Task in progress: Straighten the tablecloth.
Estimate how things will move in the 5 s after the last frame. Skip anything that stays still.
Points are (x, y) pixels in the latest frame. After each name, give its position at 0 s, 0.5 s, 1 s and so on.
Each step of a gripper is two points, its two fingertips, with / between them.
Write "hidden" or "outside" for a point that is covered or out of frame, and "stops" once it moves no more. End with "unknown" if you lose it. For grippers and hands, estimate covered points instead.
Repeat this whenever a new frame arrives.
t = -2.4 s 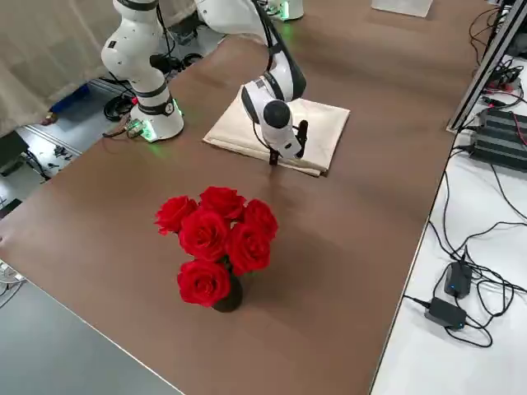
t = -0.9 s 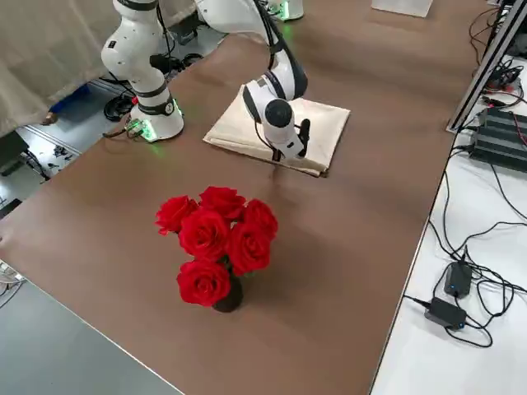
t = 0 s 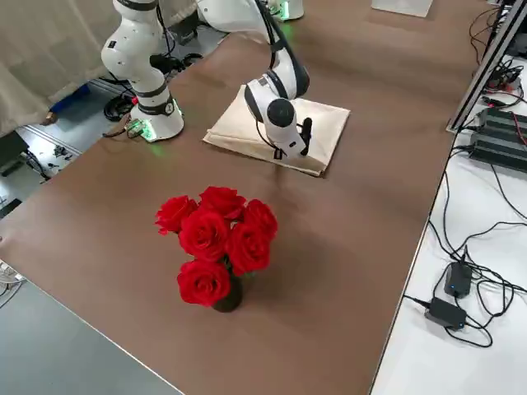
robot's right gripper: (280, 149)/(281, 144) (283, 145)/(283, 144) (284, 143)/(285, 141) (283, 148)/(285, 136) (285, 148)/(286, 136) (286, 146)/(288, 134) (287, 142)/(287, 138) (288, 139)/(288, 139) (293, 129)/(293, 128) (296, 112)/(296, 112) (299, 100)/(299, 99)

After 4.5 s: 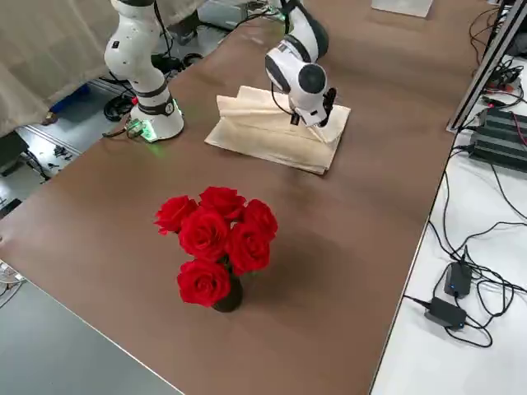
cream tablecloth: (279, 128) (280, 127) (281, 126) (282, 123) (284, 119) (286, 115) (288, 112) (289, 111) stops
robot's right gripper: (296, 112)/(296, 112) (299, 100)/(299, 99) (303, 85)/(303, 85) (309, 73)/(309, 73) (318, 59)/(318, 58) (323, 56)/(324, 55) (329, 51)/(330, 51) (337, 53)/(337, 52) (345, 51)/(345, 50) (345, 53)/(346, 53) (347, 54)/(348, 53)

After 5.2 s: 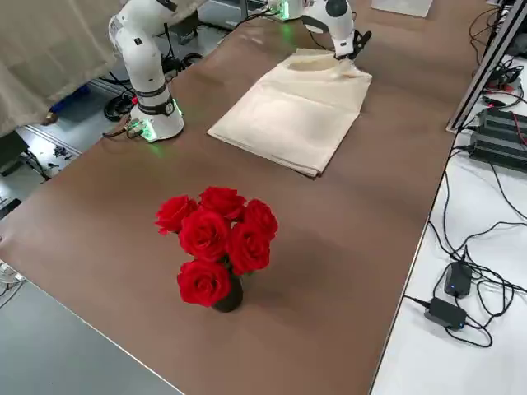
robot's right gripper: (347, 56)/(349, 53) (344, 58)/(356, 42) (348, 53)/(361, 35) (355, 55)/(369, 37) (364, 67)/(375, 49) (369, 64)/(375, 48) (366, 61)/(375, 45) (363, 59)/(376, 43) (352, 76)/(365, 57) (343, 77)/(356, 56) (337, 72)/(351, 51)

